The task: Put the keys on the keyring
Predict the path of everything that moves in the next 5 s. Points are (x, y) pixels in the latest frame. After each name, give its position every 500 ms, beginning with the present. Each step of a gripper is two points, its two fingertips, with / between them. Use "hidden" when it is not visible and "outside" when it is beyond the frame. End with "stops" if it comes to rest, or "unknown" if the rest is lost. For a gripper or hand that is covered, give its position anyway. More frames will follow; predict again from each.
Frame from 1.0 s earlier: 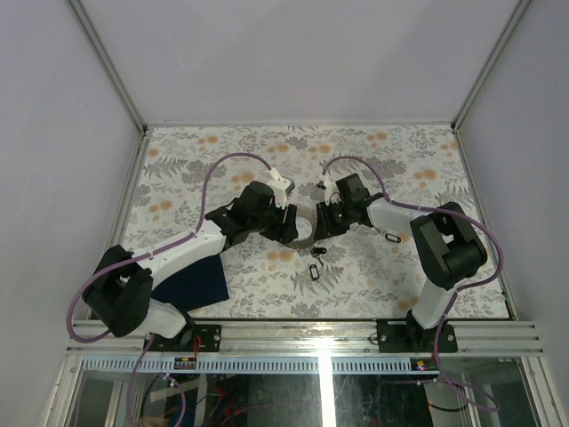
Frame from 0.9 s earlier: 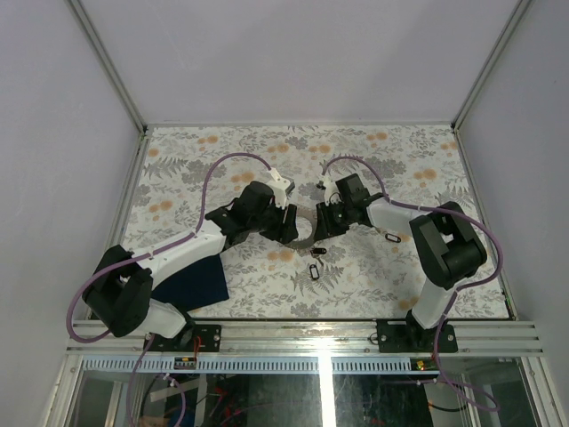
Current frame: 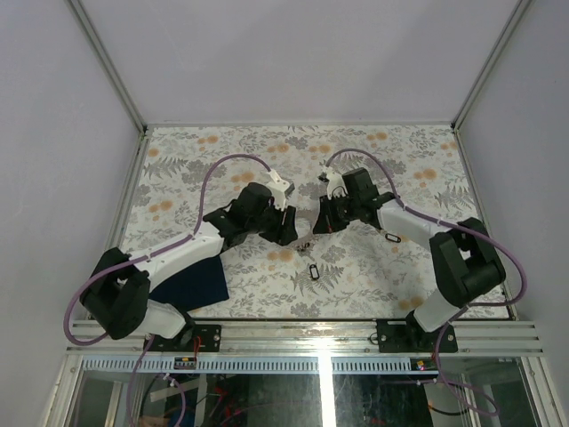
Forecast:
large metal keyring disc: (303, 227) (308, 232) (301, 244) (295, 251) (295, 251) (295, 251) (295, 251) (294, 252) (302, 245) (311, 231) (307, 215)
key with black tag: (303, 247) (308, 247) (293, 250) (283, 253) (283, 253) (283, 253) (283, 253) (281, 253) (297, 244) (317, 231) (324, 223)
robot's left gripper: (283, 229)/(296, 235) (287, 211)/(300, 223) (296, 209)/(313, 230) (265, 199)/(288, 207) (269, 217)/(289, 224) (269, 216)/(289, 224) (268, 217)/(288, 225) (268, 217)/(288, 225) (272, 210)/(291, 221) (277, 202)/(293, 217) (283, 193)/(298, 210)
robot's right gripper: (314, 232)/(314, 232) (315, 218)/(315, 218) (313, 205)/(313, 205) (325, 223)/(334, 222) (320, 242)/(329, 240) (313, 232)/(321, 226) (314, 242)/(321, 236) (316, 241)/(316, 241) (314, 229)/(314, 229) (311, 211)/(311, 211) (312, 192)/(312, 192)

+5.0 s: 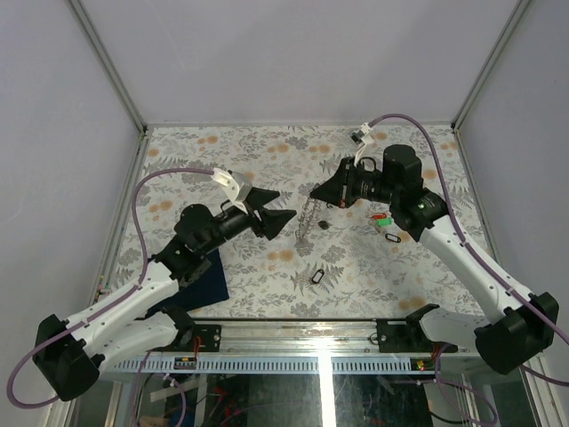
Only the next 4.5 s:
large metal keyring disc: (308, 215) (304, 205) (305, 204) (304, 205) (304, 206) (304, 205) (306, 204) (311, 202) (317, 207) (322, 214)
key with black tag: (324, 224) (330, 203) (332, 201) (330, 202) (330, 203) (330, 203) (322, 209) (314, 218) (320, 225) (324, 233)
robot's left gripper: (282, 194)/(296, 210) (299, 187)/(320, 209) (304, 189)/(318, 203) (303, 182)/(320, 199) (309, 181)/(328, 201) (311, 185)/(324, 198) (315, 190)/(319, 194) (313, 189)/(317, 193) (317, 194)/(320, 198) (320, 203)/(323, 207)
robot's right gripper: (311, 194)/(311, 194) (314, 185)/(314, 185) (316, 183)/(316, 183) (314, 187)/(314, 187) (315, 188)/(315, 188) (315, 188)/(315, 188) (315, 192)/(315, 192) (318, 193)/(320, 191) (328, 187)/(334, 180) (346, 207)/(354, 190)

